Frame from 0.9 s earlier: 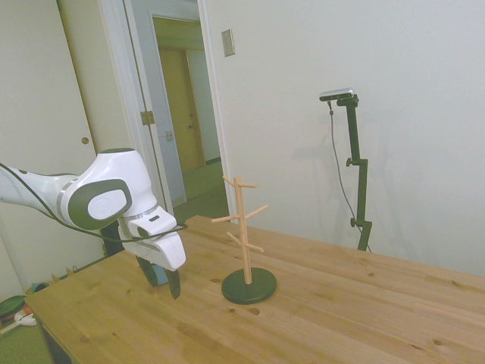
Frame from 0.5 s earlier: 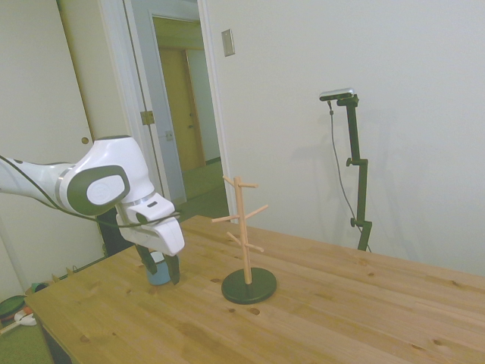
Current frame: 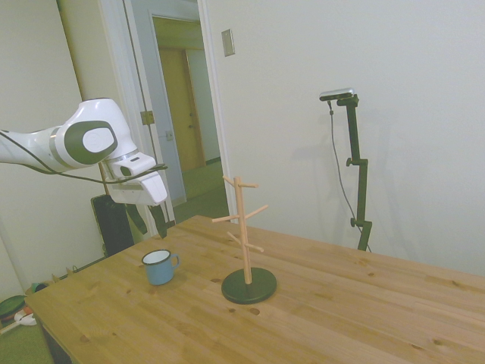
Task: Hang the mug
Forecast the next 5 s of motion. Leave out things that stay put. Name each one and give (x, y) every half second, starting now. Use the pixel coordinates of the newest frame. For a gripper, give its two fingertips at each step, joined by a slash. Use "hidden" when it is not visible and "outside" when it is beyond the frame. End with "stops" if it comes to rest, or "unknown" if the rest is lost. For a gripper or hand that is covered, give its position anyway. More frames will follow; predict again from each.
blue mug: (159, 268) (159, 268) (159, 268) (159, 268) (159, 268) (159, 268) (156, 265) (162, 265) (167, 265) (177, 265) (187, 262)
gripper: (163, 234)/(146, 231) (149, 230)/(134, 227) (153, 243)/(137, 241) (150, 252)/(135, 249) (157, 255)/(142, 253) (156, 253)/(142, 251) (154, 256)/(145, 255) (152, 255)/(150, 254) (155, 254)/(155, 254) (168, 256)/(168, 256) (177, 251)/(176, 251)

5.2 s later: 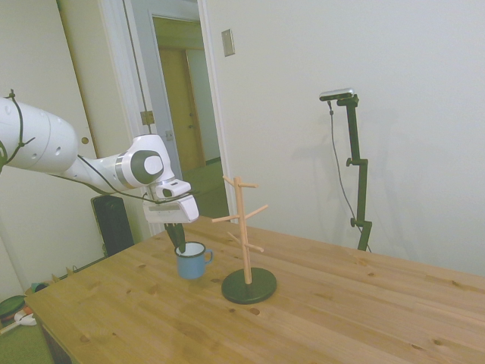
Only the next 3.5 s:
blue mug: (192, 260) (199, 254) (202, 247) (205, 240) (210, 242) (219, 245) (236, 248) (250, 251)
gripper: (182, 249)/(181, 249) (188, 242)/(188, 242) (192, 234)/(192, 234) (194, 228)/(194, 228) (199, 227)/(199, 227) (202, 234)/(202, 234) (202, 239)/(202, 239) (203, 238)/(199, 238)

